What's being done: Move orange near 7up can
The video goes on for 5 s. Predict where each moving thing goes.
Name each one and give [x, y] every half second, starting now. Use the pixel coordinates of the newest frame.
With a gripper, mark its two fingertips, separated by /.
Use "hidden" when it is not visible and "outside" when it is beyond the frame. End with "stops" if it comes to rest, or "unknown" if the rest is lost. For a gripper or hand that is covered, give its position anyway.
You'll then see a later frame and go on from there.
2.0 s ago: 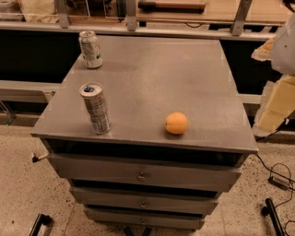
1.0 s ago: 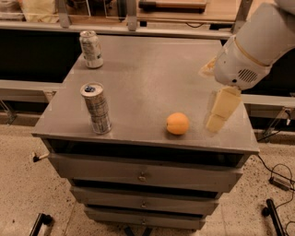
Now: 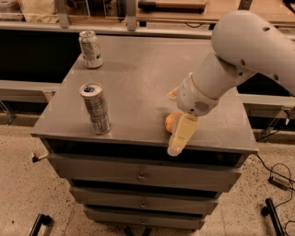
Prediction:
orange: [177, 123] [177, 123] [177, 123] [176, 123] [176, 122] [176, 124] [176, 126] [175, 106] [176, 80] [177, 61] [171, 57]
robot gripper with yellow fingers: [172, 153]/[168, 96] [177, 150]/[173, 92] [180, 146]/[175, 93] [179, 141]/[175, 100] [176, 131]/[172, 114] [176, 134]/[172, 116] [176, 136]/[172, 117] [175, 116]/[171, 97] [177, 91]/[173, 71] [177, 72]/[175, 53] [170, 68]/[169, 48]

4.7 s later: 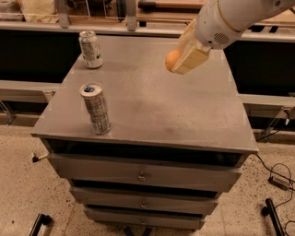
orange: [177, 61] [165, 54] [150, 43] [140, 43] [128, 47] [118, 51] [112, 54] [111, 57] stops
robot gripper with yellow fingers: [177, 72]/[174, 53] [164, 64]/[164, 45] [148, 52]/[148, 36] [138, 51]/[139, 37] [126, 54]/[127, 42] [116, 57]/[118, 46] [110, 60]/[112, 48] [108, 63]/[111, 51] [107, 66]/[110, 54] [104, 72]/[118, 46] [108, 70]/[126, 37]

